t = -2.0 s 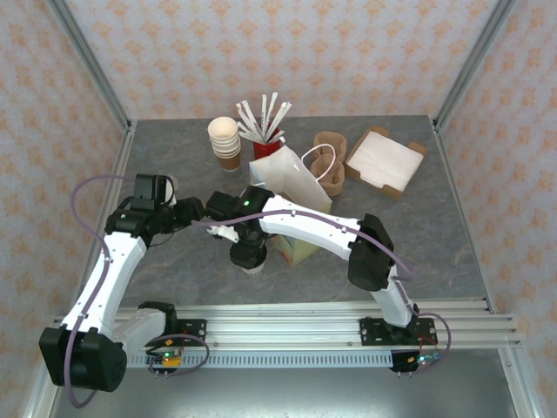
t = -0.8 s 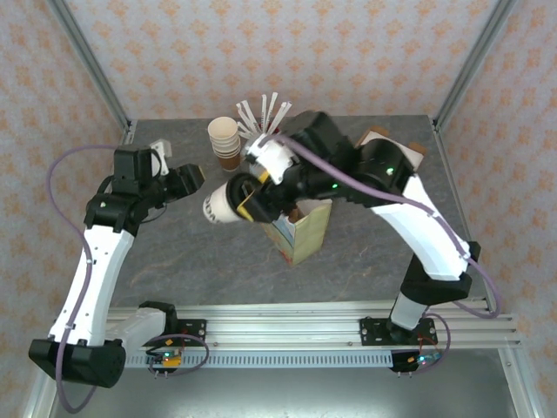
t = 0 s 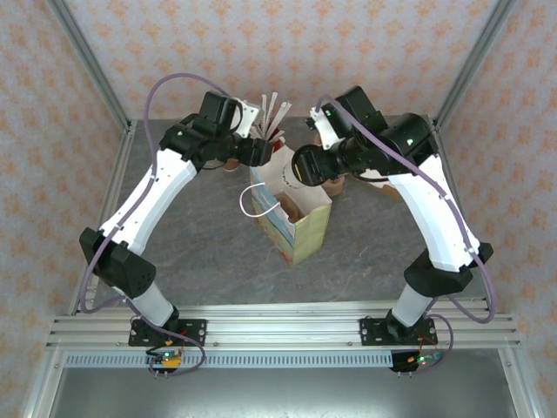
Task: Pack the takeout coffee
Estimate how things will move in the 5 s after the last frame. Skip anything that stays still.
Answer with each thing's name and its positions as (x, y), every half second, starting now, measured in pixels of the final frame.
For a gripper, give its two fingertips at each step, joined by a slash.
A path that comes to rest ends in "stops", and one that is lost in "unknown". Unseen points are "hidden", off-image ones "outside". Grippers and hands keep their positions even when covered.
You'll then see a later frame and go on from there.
white coffee cup with black lid: (301, 169) (298, 189) (301, 199) (302, 206) (302, 210) (303, 212) (303, 214) (302, 217) stops
robot's left gripper: (250, 145)/(269, 152) (258, 158)/(269, 163) (265, 162)/(269, 164) (267, 164)/(270, 166) (267, 164)/(270, 166) (267, 164)/(269, 166) (265, 164)/(270, 166) (263, 163)/(270, 166) stops
robot's right gripper: (305, 170)/(326, 161) (297, 187)/(317, 176) (296, 195)/(314, 184) (291, 202)/(309, 190) (294, 210)/(312, 197) (294, 212)/(311, 200) (294, 212)/(311, 200) (298, 219)/(314, 207) (294, 220)/(311, 209) (294, 224)/(310, 214) (294, 226)/(311, 215)

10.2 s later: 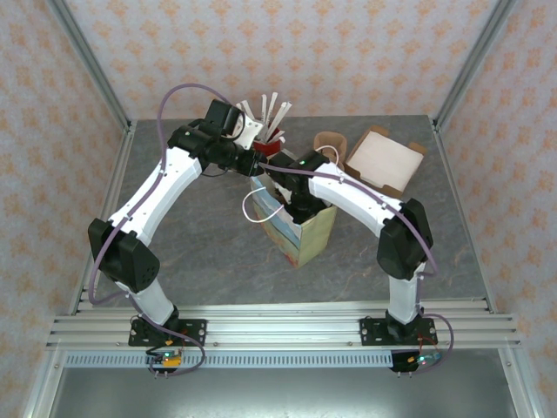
robot's right gripper: (295, 231)/(311, 221) (294, 230)/(310, 220) (294, 230)/(310, 220) (293, 230)/(311, 220) (293, 231)/(315, 216) (291, 232)/(316, 215) (290, 227)/(315, 211) (285, 222)/(311, 206) (285, 214)/(312, 199) (284, 209)/(312, 193) (289, 190)/(319, 175)

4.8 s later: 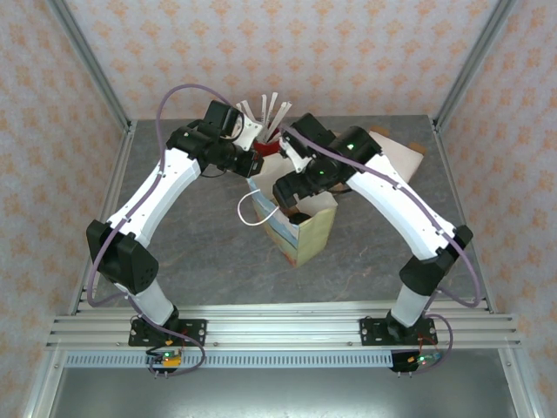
white coffee cup with black lid: (298, 224) (292, 222) (282, 219) stops
printed paper bag with white handles: (292, 207) (285, 206) (274, 201) stops
robot's left gripper: (261, 166)/(261, 166) (253, 164)/(254, 164) (242, 160)/(243, 160) (241, 159)/(247, 161) (238, 141)/(254, 143) (227, 132)/(244, 131) stops
robot's right gripper: (284, 198)/(314, 183) (316, 167)/(348, 157) (366, 159)/(395, 165) (361, 161)/(387, 167) (330, 132)/(346, 137) (300, 112)/(308, 116) (291, 103)/(298, 106) (287, 108)/(292, 110) (284, 108)/(288, 110) (284, 103)/(287, 105) (285, 101)/(285, 101)

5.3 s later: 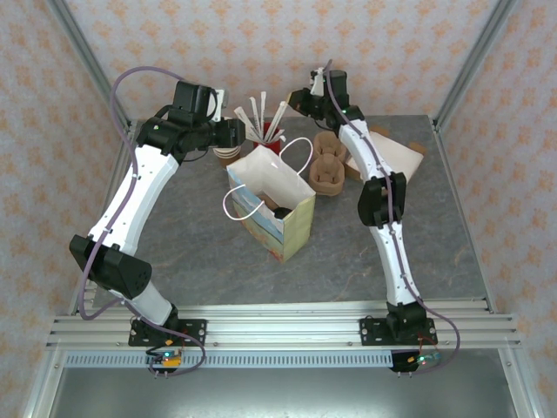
paper-wrapped straw: (276, 123) (296, 91) (284, 122) (265, 166) (259, 185) stops
robot's left gripper: (223, 131)/(241, 131) (221, 128)/(238, 128) (207, 135)/(226, 134) (197, 143)/(218, 142) (200, 146)/(220, 145) (242, 151)/(261, 155) (275, 153)/(295, 160) (272, 153)/(292, 159) stops
robot's right gripper: (287, 100)/(287, 100) (307, 58)/(307, 58) (298, 70)/(299, 70) (264, 135)/(264, 134) (259, 153)/(266, 151) (348, 133)/(366, 132) (378, 161)/(397, 167) (371, 161)/(388, 165) (370, 171)/(383, 174) (372, 169)/(380, 171) (374, 167)/(377, 168)

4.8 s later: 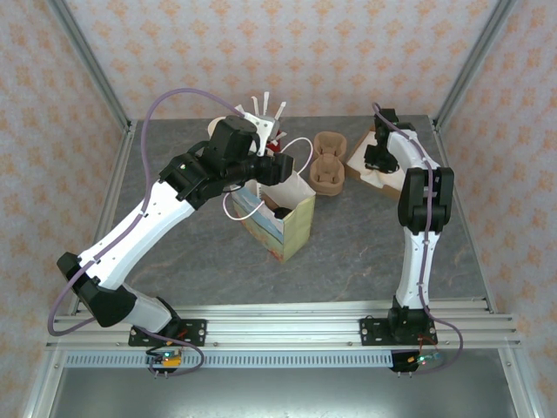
white paper napkin: (384, 160) (386, 153) (357, 149) (306, 147) (263, 148) (254, 155) (252, 161) (254, 167) (260, 175) (272, 186) (272, 192)
robot's left gripper: (269, 155)/(289, 161) (269, 156)/(289, 162) (260, 152)/(281, 157) (212, 148)/(234, 149) (188, 159)/(211, 157) (184, 161)/(207, 159) (186, 165)/(209, 162) (187, 165)/(210, 163) (187, 166)/(210, 163) (194, 167)/(216, 165) (176, 170)/(204, 168)
robot's right gripper: (373, 169)/(378, 170) (377, 160)/(379, 161) (387, 139)/(387, 139) (348, 131)/(348, 131) (272, 171)/(273, 171) (267, 172)/(267, 172) (262, 180)/(262, 180) (264, 180)/(265, 180) (267, 187)/(275, 187) (279, 178)/(291, 175) (310, 168)/(338, 160)

